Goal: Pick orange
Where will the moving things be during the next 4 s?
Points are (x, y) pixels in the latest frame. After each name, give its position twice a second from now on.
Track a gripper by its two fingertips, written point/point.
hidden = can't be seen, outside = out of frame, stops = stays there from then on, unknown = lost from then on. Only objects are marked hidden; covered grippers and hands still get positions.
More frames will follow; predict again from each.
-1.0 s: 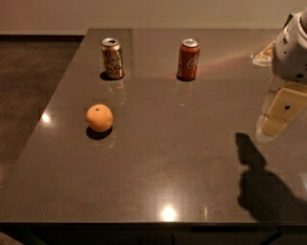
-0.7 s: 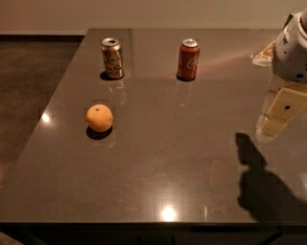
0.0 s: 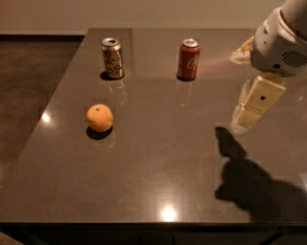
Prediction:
orange: (100, 118) (100, 118) (100, 118) (100, 118) (100, 118) (99, 119) (97, 122) (105, 103) (112, 84)
robot gripper: (237, 129)/(231, 58) (191, 129)/(192, 61) (144, 137)/(153, 72) (118, 141)/(128, 78) (91, 146)/(103, 83) (86, 145)/(98, 94) (87, 135)/(95, 111) (95, 115)/(102, 92) (102, 95)/(108, 73)

